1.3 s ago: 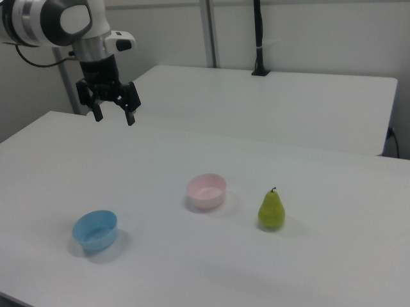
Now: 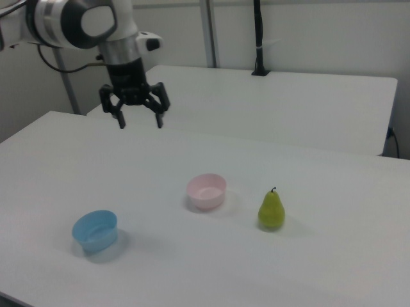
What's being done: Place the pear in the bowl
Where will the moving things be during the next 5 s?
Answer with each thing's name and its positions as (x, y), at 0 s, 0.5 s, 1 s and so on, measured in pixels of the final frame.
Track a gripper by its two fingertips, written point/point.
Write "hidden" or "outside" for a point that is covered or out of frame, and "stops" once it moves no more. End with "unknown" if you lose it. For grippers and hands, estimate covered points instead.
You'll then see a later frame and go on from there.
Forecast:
green pear: (272, 211) (272, 211) (272, 211) (272, 211) (272, 211) (270, 207) (253, 185) (221, 145) (212, 149) (204, 156) (202, 166)
gripper: (160, 126)/(126, 127) (221, 143)/(186, 142) (274, 181)/(241, 179) (287, 200)/(255, 197) (288, 208)/(257, 204) (283, 210)/(263, 208) (267, 187)/(247, 185) (234, 148)/(214, 146) (203, 133)/(186, 131) (207, 151)/(190, 149) (213, 171)/(196, 168)

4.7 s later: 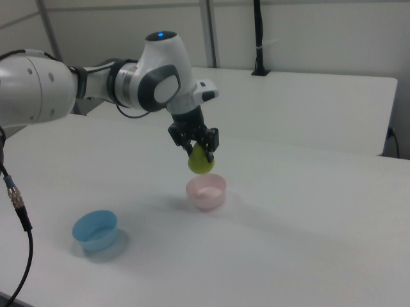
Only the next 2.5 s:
green pear: (201, 159) (202, 171) (204, 183) (206, 188) stops
gripper: (211, 160)/(193, 157) (214, 177)/(197, 174) (215, 186)/(198, 184) (217, 188)/(196, 184) (213, 166)/(186, 162) (161, 128)/(132, 125)

